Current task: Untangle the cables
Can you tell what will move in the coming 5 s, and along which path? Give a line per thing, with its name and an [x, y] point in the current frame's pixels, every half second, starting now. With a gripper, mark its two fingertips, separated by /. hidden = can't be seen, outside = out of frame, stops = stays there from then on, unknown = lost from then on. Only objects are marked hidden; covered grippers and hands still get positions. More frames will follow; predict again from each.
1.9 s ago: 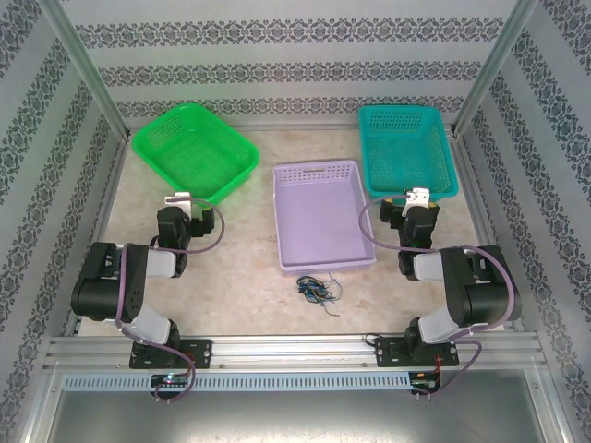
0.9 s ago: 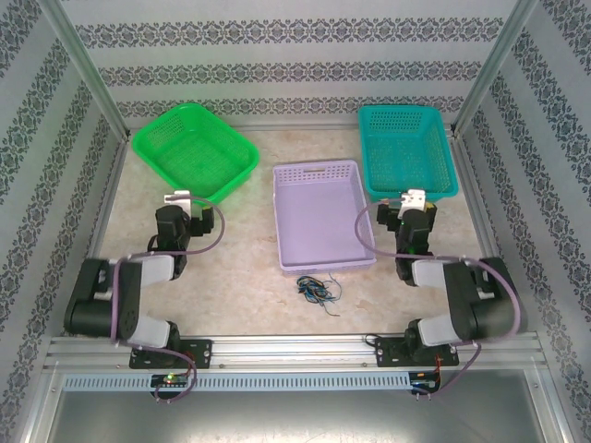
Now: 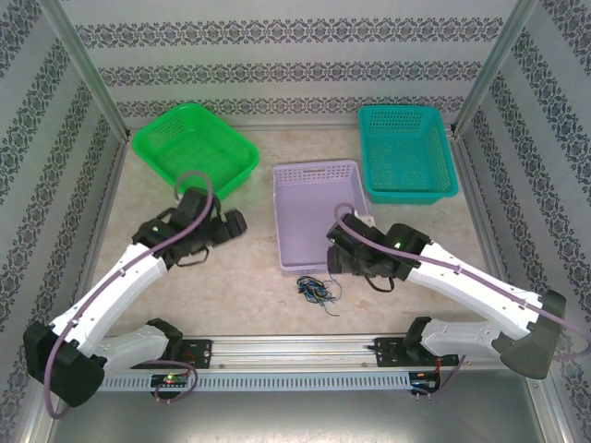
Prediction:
lavender plastic basket: [322, 217] [322, 217] [303, 165] stops
blue and black cable bundle: [317, 291] [317, 291] [317, 291] [315, 282] [313, 274] [310, 254] [303, 235] [303, 234] [308, 230] [307, 230] [300, 236]
yellow cable: [315, 290] [315, 290] [315, 290] [313, 281] [312, 273] [309, 253] [301, 237] [302, 235] [307, 231] [307, 231] [300, 237]
robot's left gripper: [208, 237]/[238, 224] [233, 272]/[257, 267] [235, 272]/[257, 267] [236, 275]/[255, 270] [244, 276]/[261, 271] [255, 273]/[275, 259] [285, 240]/[295, 224] [300, 233]/[304, 229] [298, 226]/[298, 226] [278, 230]/[278, 230] [280, 243]/[281, 243]
robot's right gripper: [337, 259]/[366, 260] [339, 275]/[350, 275] [311, 216]/[319, 217] [309, 279]/[330, 272] [314, 291]/[325, 287] [312, 255]/[313, 255] [306, 237]/[307, 238] [306, 237]/[307, 238] [318, 229]/[319, 230] [326, 229]/[334, 232] [300, 237]/[318, 240]

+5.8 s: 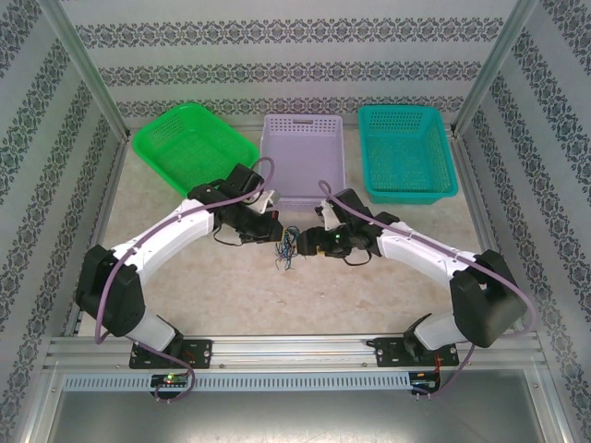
blue and black cable bundle: [288, 246] [290, 239] [292, 233] [293, 228] [288, 228] [284, 224] [273, 221] [265, 219] [267, 214] [274, 211] [290, 220]
yellow cable: [288, 246] [290, 240] [293, 234] [294, 229] [289, 229] [284, 226] [273, 224] [266, 223] [268, 217] [275, 212] [291, 219]
robot's left gripper: [282, 239]/[282, 239] [284, 240]/[284, 240] [258, 239]/[277, 227] [279, 243]/[293, 223] [278, 222]/[278, 222] [271, 212]/[272, 211] [258, 215]/[259, 215] [258, 217]/[259, 216] [263, 214]/[263, 213] [263, 216]/[264, 215] [266, 217]/[267, 217]
robot's right gripper: [298, 249]/[317, 251] [291, 242]/[298, 244] [302, 234]/[303, 234] [301, 226]/[302, 227] [296, 234]/[297, 235] [301, 227]/[302, 227] [316, 234]/[331, 233] [279, 231]/[300, 238] [265, 225]/[274, 231] [290, 210]/[291, 211] [302, 229]/[304, 229]

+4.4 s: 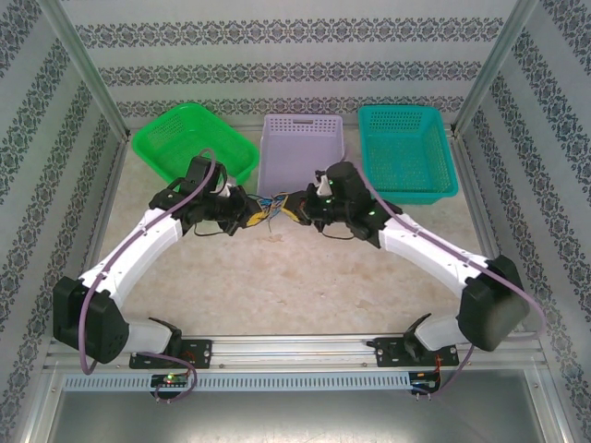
blue and black cable bundle: [271, 208] [288, 220] [298, 218] [290, 222] [286, 227] [277, 228] [266, 221] [264, 225] [264, 231] [264, 239] [265, 251]
yellow cable: [272, 209] [289, 219] [300, 219] [292, 223] [287, 229] [278, 229] [267, 222] [265, 225] [264, 230] [264, 238] [264, 252]
robot's left gripper: [261, 215]/[261, 214] [267, 217]/[267, 217] [246, 237]/[260, 215] [280, 239]/[287, 203] [269, 210]/[269, 209] [258, 192]/[258, 190] [254, 184]/[254, 183] [253, 190]/[253, 189] [250, 190]/[250, 189] [250, 198]/[251, 197] [234, 231]/[235, 231]
robot's right gripper: [283, 206]/[284, 207] [304, 226]/[305, 227] [312, 220]/[313, 220] [297, 226]/[299, 225] [291, 242]/[292, 241] [281, 249]/[282, 250] [296, 242]/[321, 228] [252, 233]/[278, 218] [272, 220]/[272, 220] [278, 227]/[279, 227] [288, 252]/[288, 252]

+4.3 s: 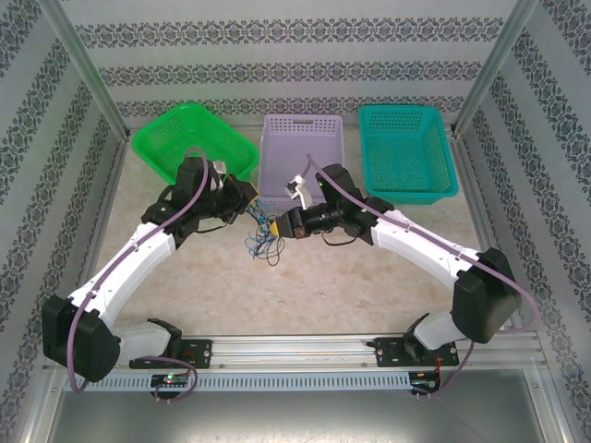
blue and black cable bundle: [264, 234] [265, 247] [265, 259] [265, 270] [263, 277] [261, 281] [261, 280] [264, 277] stops
yellow cable: [264, 233] [264, 246] [263, 260] [262, 272] [257, 276] [254, 279] [254, 278] [257, 274] stops
robot's left gripper: [256, 193]/[257, 192] [237, 214]/[238, 214] [217, 237]/[218, 237] [228, 249]/[229, 249] [231, 246]/[232, 245] [231, 247]/[232, 246] [232, 245]/[233, 244] [245, 238]/[246, 237] stops
robot's right gripper: [273, 232]/[273, 232] [288, 242]/[289, 242] [315, 253]/[316, 253] [320, 265]/[332, 268] [297, 255]/[316, 255] [281, 244]/[298, 244] [295, 244]/[319, 250] [277, 251]/[287, 254] [261, 256]/[269, 258] [263, 250]/[272, 254] [262, 256]/[269, 259]

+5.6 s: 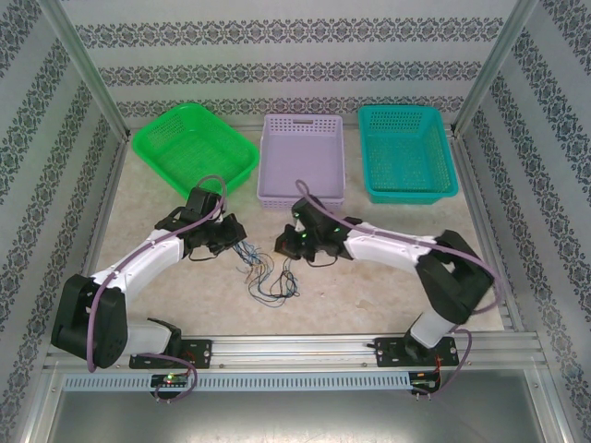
yellow cable: [262, 269] [325, 224] [328, 202] [295, 200] [281, 205] [282, 203] [294, 188] [307, 172] [316, 164] [322, 165] [327, 166]
robot's left gripper: [243, 236]/[244, 236] [227, 244]/[228, 244] [225, 222]/[242, 207] [256, 194]/[266, 175] [265, 196]/[272, 185] [262, 201]/[262, 201] [273, 228]/[273, 228] [301, 228]/[301, 228] [328, 203]/[328, 203] [331, 212]/[334, 203] [280, 168]/[285, 144]
robot's right gripper: [276, 250]/[277, 251] [342, 208]/[343, 208] [341, 192]/[341, 192] [305, 185]/[305, 185] [290, 194]/[290, 193] [295, 187]/[296, 187] [307, 174]/[307, 174] [315, 152]/[316, 152] [336, 126]/[336, 126] [360, 127]/[361, 128] [363, 151]/[363, 151]

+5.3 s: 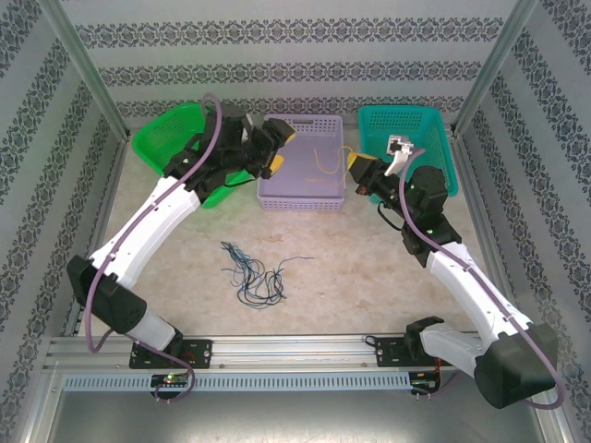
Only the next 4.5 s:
yellow cable: [331, 166] [319, 175] [333, 169] [347, 163] [363, 159] [385, 161] [404, 162] [410, 159] stops
robot's left gripper: [282, 157]/[293, 135] [300, 168]/[302, 165] [290, 116]/[290, 116] [318, 111]/[321, 106] [280, 125]/[295, 104] [259, 186]/[276, 167] [233, 241]/[252, 224] [228, 268]/[248, 253] [229, 274]/[248, 262] [229, 273]/[248, 258]
robot's right gripper: [350, 156]/[350, 156] [334, 164]/[335, 164] [323, 194]/[323, 194] [328, 196]/[328, 196] [383, 143]/[383, 144] [414, 118]/[421, 128] [364, 160]/[379, 168] [289, 263]/[305, 268] [297, 254]/[313, 266] [306, 251]/[314, 261]

